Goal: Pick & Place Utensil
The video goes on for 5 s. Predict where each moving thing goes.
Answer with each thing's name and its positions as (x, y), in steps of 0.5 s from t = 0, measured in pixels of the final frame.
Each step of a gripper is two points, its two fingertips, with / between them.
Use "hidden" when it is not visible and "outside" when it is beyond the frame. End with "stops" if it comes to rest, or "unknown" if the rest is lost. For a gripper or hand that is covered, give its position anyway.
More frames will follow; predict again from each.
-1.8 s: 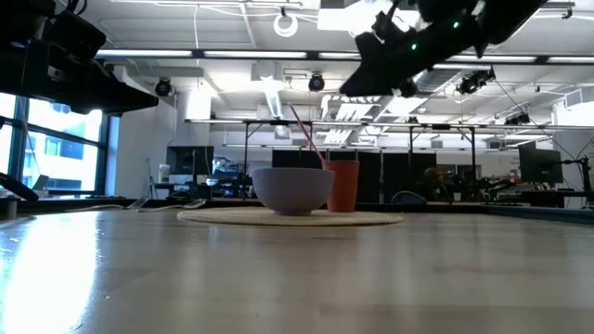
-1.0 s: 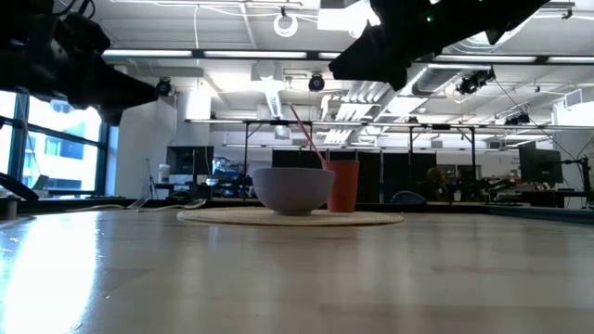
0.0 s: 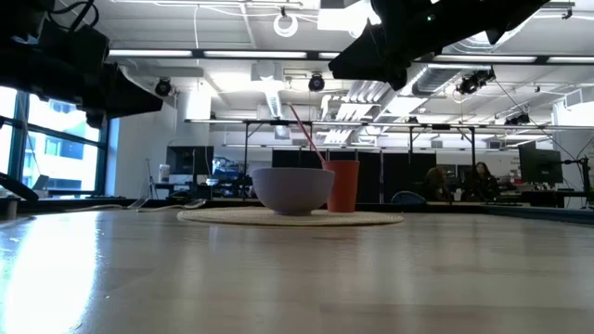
metal spoon: (173, 206) (173, 206) (173, 206) (173, 206) (173, 206) (173, 206) (174, 206) (175, 206) (184, 196) (194, 150) (213, 123)
robot's left gripper: (162, 105)/(163, 102) (163, 129)/(165, 127) (160, 158)/(164, 157) (151, 188)/(161, 187) (166, 199)/(182, 200) (165, 208)/(180, 210) (170, 209)/(174, 210) (170, 212)/(171, 212) (176, 197)/(177, 197) (194, 158)/(195, 158) (228, 105)/(229, 105)
robot's right gripper: (330, 68)/(334, 75) (330, 67)/(333, 74) (330, 67)/(333, 74) (330, 67)/(333, 74) (330, 67)/(333, 74) (330, 67)/(333, 75) (330, 67)/(333, 75) (330, 68)/(333, 75) (330, 67)/(333, 75) (336, 68)/(337, 79) (355, 62)/(355, 75)

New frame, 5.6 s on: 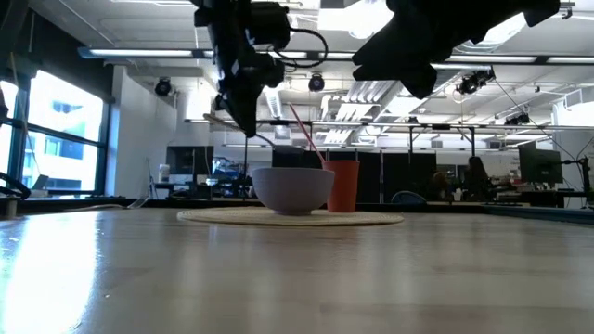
metal spoon: (254, 135) (262, 153) (269, 158) (270, 166) (270, 174) stops
robot's left gripper: (250, 135)/(250, 134) (258, 154)/(259, 153) (266, 157)/(267, 157) (268, 179)/(269, 178) (273, 176)/(276, 174) (241, 127)/(245, 125) (186, 112)/(188, 112) (135, 172)/(140, 173) (128, 186)/(134, 189) (128, 197)/(134, 200) (124, 195)/(130, 198)

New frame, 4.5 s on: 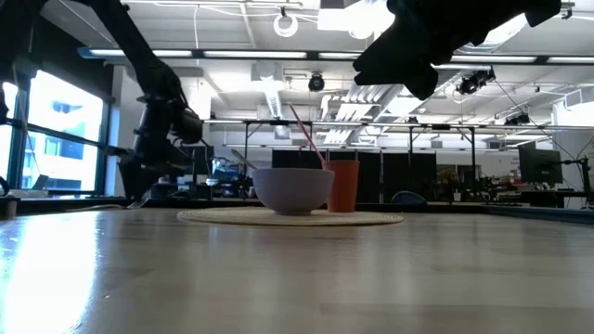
metal fork: (110, 206) (110, 206) (110, 206) (110, 206) (110, 206) (110, 206) (110, 206) (110, 206) (113, 206) (118, 206) (122, 206)
robot's left gripper: (128, 197)/(134, 200) (124, 195)/(130, 198) (119, 199)/(125, 202) (122, 198)/(127, 200) (122, 198)/(128, 200) (107, 189)/(112, 191) (97, 193)/(97, 193) (76, 206)/(76, 206) (79, 209)/(79, 209) (111, 206)/(111, 206) (111, 199)/(114, 201)

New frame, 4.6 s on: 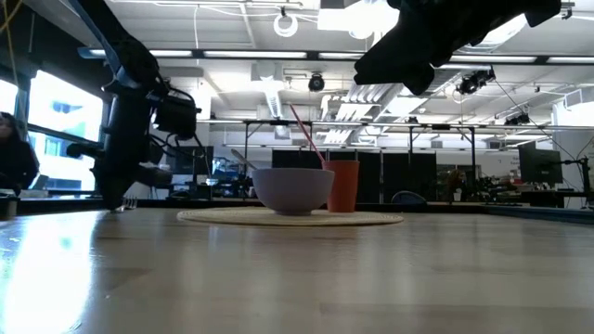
metal fork: (119, 206) (122, 206) (126, 207) (131, 208) (134, 208) (137, 208) (145, 186) (156, 158) (191, 128) (235, 133) (262, 159)
robot's left gripper: (111, 206)/(111, 206) (113, 198)/(121, 202) (111, 203)/(124, 208) (118, 207)/(130, 211) (133, 203)/(146, 205) (132, 209)/(143, 211) (138, 211)/(139, 212) (141, 173)/(142, 173) (193, 119)/(194, 119) (242, 135)/(242, 135) (258, 159)/(258, 159)
robot's right gripper: (357, 70)/(356, 80) (355, 73)/(356, 82) (356, 73)/(356, 82) (356, 73)/(356, 82) (356, 73)/(356, 82) (356, 73)/(356, 82) (356, 73)/(356, 82) (358, 55)/(359, 66) (360, 57)/(360, 68) stops

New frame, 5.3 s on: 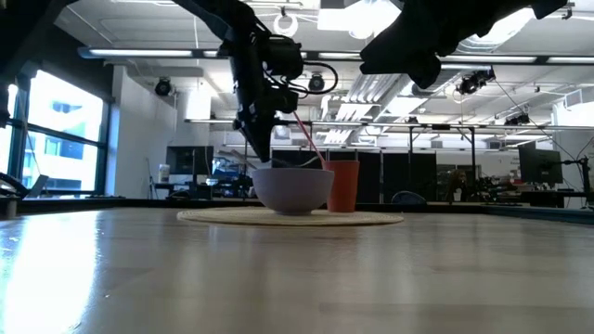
metal fork: (268, 161) (266, 169) (267, 169) (268, 172) (268, 179) stops
robot's left gripper: (264, 160)/(264, 160) (262, 169)/(263, 169) (264, 170)/(265, 170) (271, 169)/(271, 169) (271, 169)/(272, 168) (267, 160)/(269, 159) (242, 139)/(242, 139) (254, 81)/(254, 81) (211, 46)/(211, 46) (192, 42)/(192, 42) (171, 45)/(171, 45)
robot's right gripper: (362, 59)/(362, 69) (363, 58)/(362, 69) (363, 59)/(363, 70) (364, 59)/(363, 70) (364, 59)/(363, 70) (364, 59)/(363, 70) (367, 66)/(366, 77) (367, 68)/(367, 78) (367, 69)/(367, 79) (363, 66)/(362, 74) (364, 39)/(358, 48)

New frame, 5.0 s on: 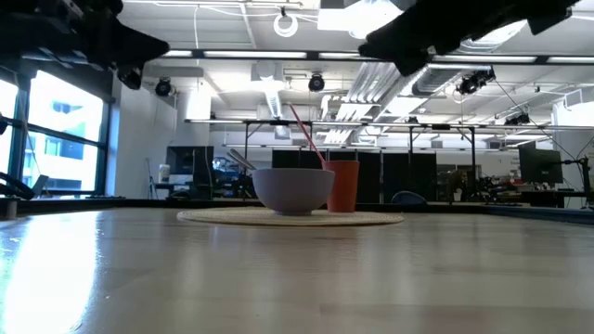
robot's left gripper: (171, 45)/(171, 45) (146, 18)/(146, 18) (157, 48)/(157, 48) (158, 59)/(158, 59) (158, 70)/(158, 70) (159, 80)/(159, 80) (158, 86)/(158, 86) stops
robot's right gripper: (364, 39)/(358, 48) (438, 35)/(428, 45) outside/(487, 5) (519, 15)/(497, 31) outside (487, 43)/(472, 53) (472, 73)/(461, 82) (453, 90)/(449, 96) (461, 92)/(457, 98) stops

